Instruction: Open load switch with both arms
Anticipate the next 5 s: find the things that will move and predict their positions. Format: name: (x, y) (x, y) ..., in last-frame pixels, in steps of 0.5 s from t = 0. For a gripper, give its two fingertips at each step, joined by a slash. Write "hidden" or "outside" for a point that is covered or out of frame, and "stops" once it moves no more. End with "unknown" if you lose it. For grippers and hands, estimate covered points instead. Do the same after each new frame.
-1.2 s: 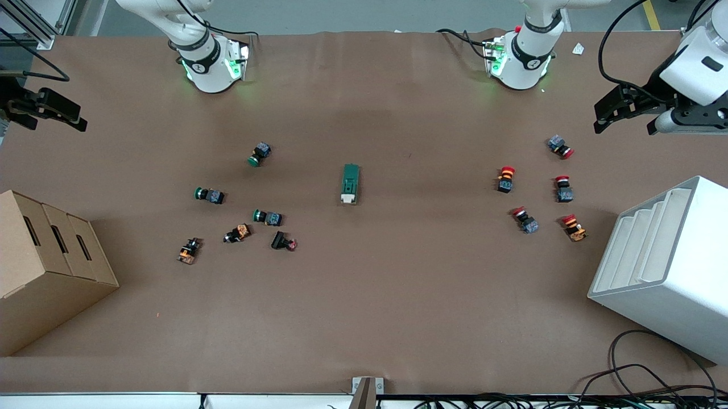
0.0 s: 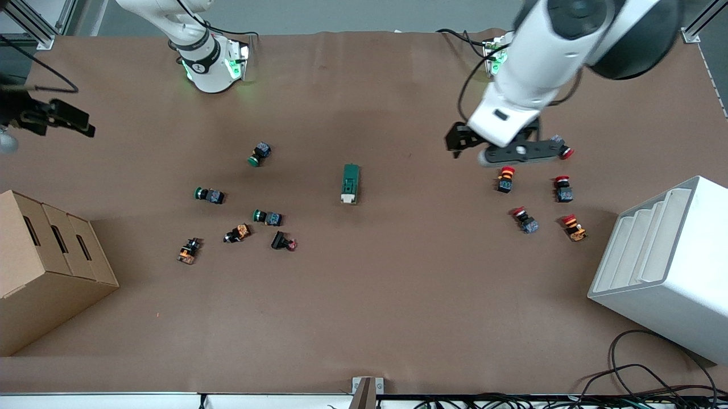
robot's left gripper: (455, 155)/(496, 150) (394, 153)/(429, 144) (357, 156)/(387, 144) (339, 155)/(367, 149) (338, 163)/(365, 161) (341, 169)/(368, 168) (341, 176)/(367, 177) stops
robot's right gripper: (49, 132)/(94, 134) (94, 176)/(135, 178) (188, 178)/(222, 195) (273, 187)/(297, 212) (315, 194)/(328, 222) (337, 185)/(347, 213) (342, 174)/(351, 201) (339, 168)/(349, 196) (334, 158)/(343, 185) (334, 153)/(343, 181) (339, 148)/(349, 176)

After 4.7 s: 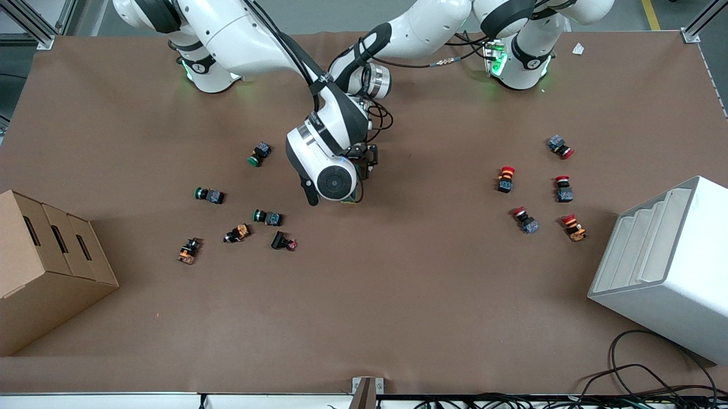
robot's left gripper: (339, 177)/(366, 179) (339, 178)/(366, 180) (338, 178)/(365, 179) (337, 177)/(364, 179) (337, 177)/(364, 179) (331, 171)/(359, 171) (325, 161)/(354, 157) (344, 172)/(378, 165) (428, 199)/(470, 193) (471, 205)/(517, 203) (542, 193)/(593, 195)
robot's right gripper: (335, 152)/(345, 180) (341, 145)/(351, 173) (341, 143)/(351, 171) (341, 144)/(351, 171) (336, 147)/(347, 174) (288, 172)/(308, 199) (178, 206)/(210, 221) (90, 209)/(129, 211) (59, 192)/(103, 193) (50, 190)/(95, 191) (46, 183)/(92, 183)

